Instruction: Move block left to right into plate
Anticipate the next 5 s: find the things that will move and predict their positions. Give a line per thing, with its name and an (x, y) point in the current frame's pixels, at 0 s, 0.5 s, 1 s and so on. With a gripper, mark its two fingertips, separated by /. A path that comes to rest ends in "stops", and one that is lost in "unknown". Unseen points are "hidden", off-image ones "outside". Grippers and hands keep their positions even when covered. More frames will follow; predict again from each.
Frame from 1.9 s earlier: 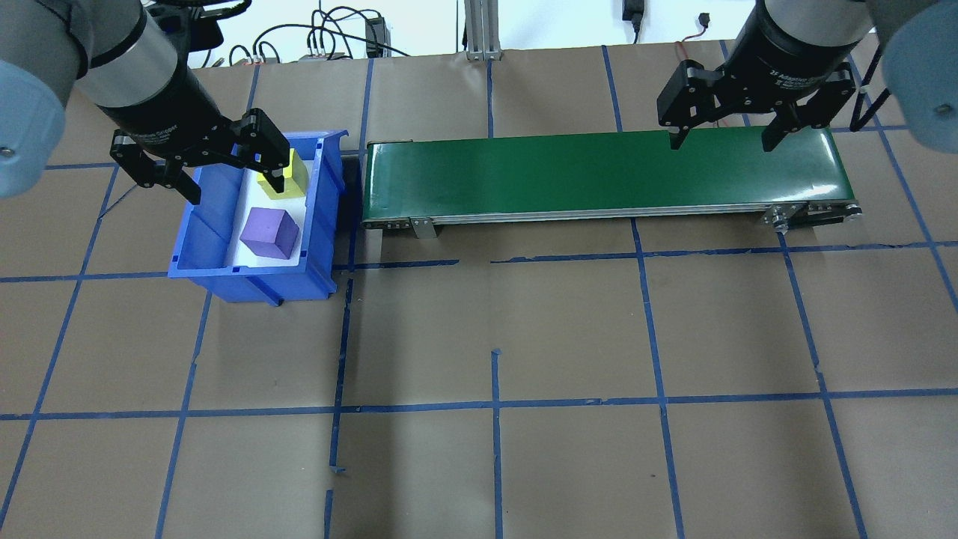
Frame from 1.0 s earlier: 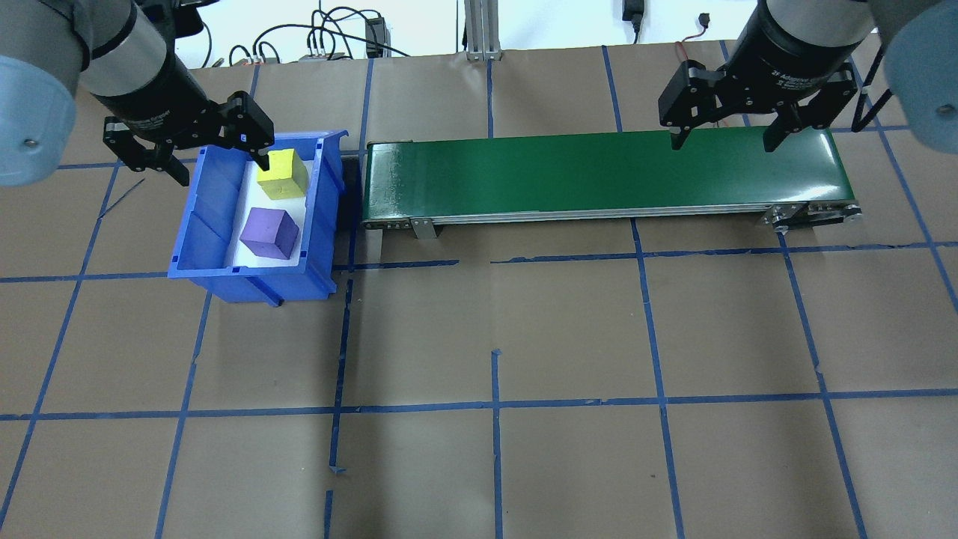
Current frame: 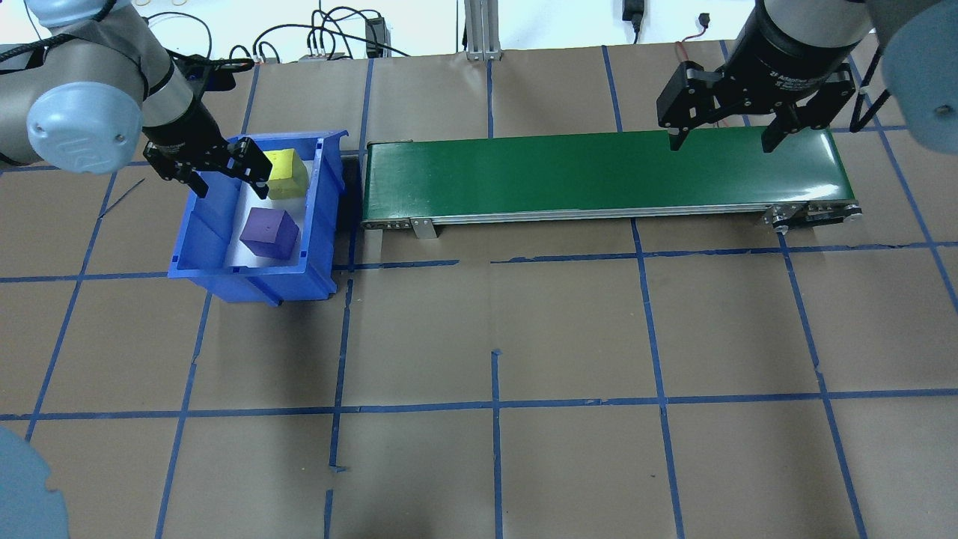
purple block: (269, 232) (269, 232) (269, 232) (266, 211) (253, 140) (312, 126) (402, 153) (420, 163) (438, 164) (457, 162) (476, 162)
robot's left gripper: (207, 192)/(264, 194) (225, 208)/(277, 209) (254, 236)/(284, 237) (257, 217)/(272, 218) (241, 140)/(259, 141) (310, 125)/(327, 127) (394, 156)/(417, 156) (380, 154)/(433, 156) (326, 131)/(383, 134) (244, 126)/(300, 128) (237, 146)/(290, 146)
robot's right gripper: (675, 143)/(761, 146) (675, 143)/(761, 146) (675, 144)/(761, 146) (675, 144)/(761, 147) (674, 145)/(760, 147) (675, 145)/(761, 147) (675, 145)/(761, 147) (676, 144)/(762, 147) (674, 143)/(760, 145) (668, 159)/(747, 162) (656, 214)/(727, 217)

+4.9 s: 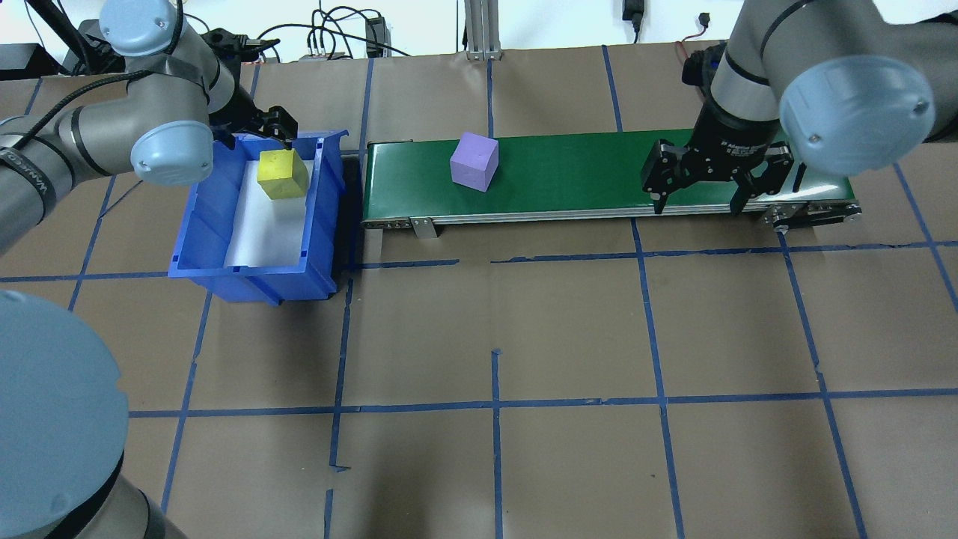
purple block: (474, 162) (493, 160) (514, 159) (533, 158) (553, 158) (573, 157) (593, 156) (613, 156) (634, 154) (654, 153) (675, 153)
yellow block: (283, 174) (283, 173) (281, 172) (281, 153) (311, 122) (355, 115) (413, 150) (428, 166) (449, 166) (469, 165) (488, 165)
robot's left gripper: (236, 144)/(289, 144) (248, 149)/(298, 149) (273, 159)/(296, 159) (258, 130)/(283, 130) (270, 80)/(297, 80) (350, 93)/(377, 93) (392, 128)/(441, 129) (390, 134)/(441, 137) (352, 115)/(407, 119) (273, 132)/(337, 134) (201, 152)/(276, 150)
robot's right gripper: (658, 209)/(729, 211) (649, 234)/(717, 237) (657, 234)/(725, 235) (686, 192)/(753, 194) (693, 138)/(750, 143) (702, 122)/(748, 140) (738, 132)/(779, 148) (734, 152)/(773, 167) (731, 145)/(770, 164) stops

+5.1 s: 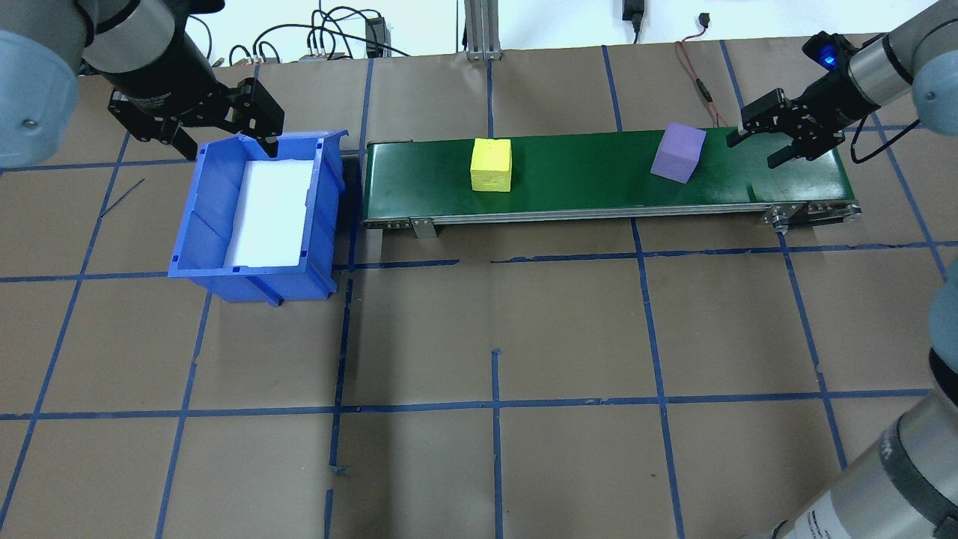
purple block: (678, 153) (699, 152) (720, 151) (732, 151) (733, 154) (734, 160) (745, 159) (814, 130) hidden hidden hidden
yellow block: (491, 165) (512, 164) (533, 163) (553, 162) (573, 162) (592, 160) (613, 159) (632, 159) (653, 157) (673, 157) (693, 156)
robot's right gripper: (728, 144)/(767, 164) (729, 135)/(769, 158) (717, 130)/(755, 153) (707, 127)/(745, 150) (704, 134)/(744, 156) (709, 162)/(739, 168) (727, 164)/(743, 167) (821, 134)/(843, 136) outside outside outside

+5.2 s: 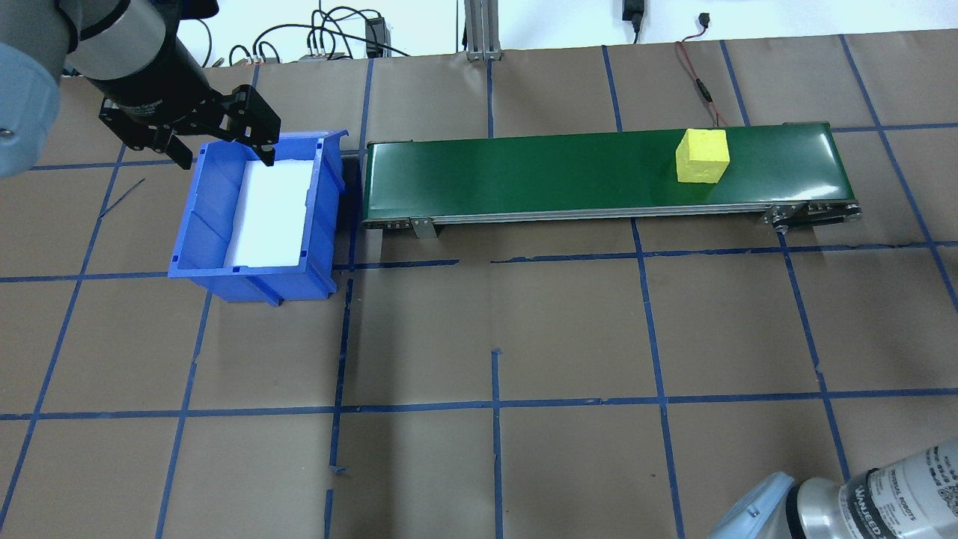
yellow block: (702, 156) (722, 154) (742, 154) (758, 154) (771, 155) (786, 157) (821, 152) (877, 147) hidden hidden hidden
robot's left gripper: (191, 162)/(269, 160) (194, 165)/(271, 162) (206, 174)/(284, 169) stops
robot's right gripper: outside outside (856, 127)/(903, 142) (757, 118)/(799, 136) (741, 141)/(783, 157) (756, 165)/(778, 171) (790, 156)/(813, 159) (913, 180)/(940, 179) outside outside outside

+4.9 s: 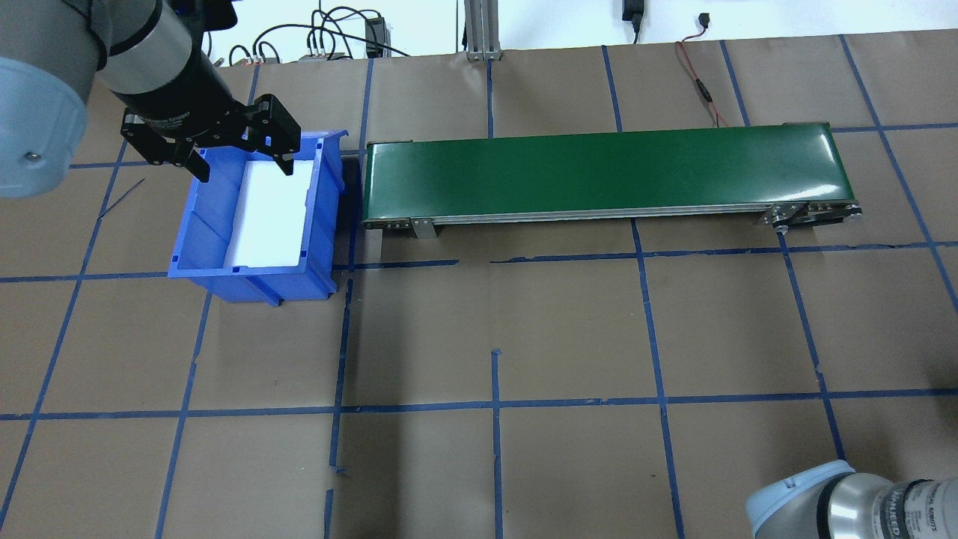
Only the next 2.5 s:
robot's right gripper: outside outside outside outside (846, 181)/(929, 178) (694, 174)/(777, 174)

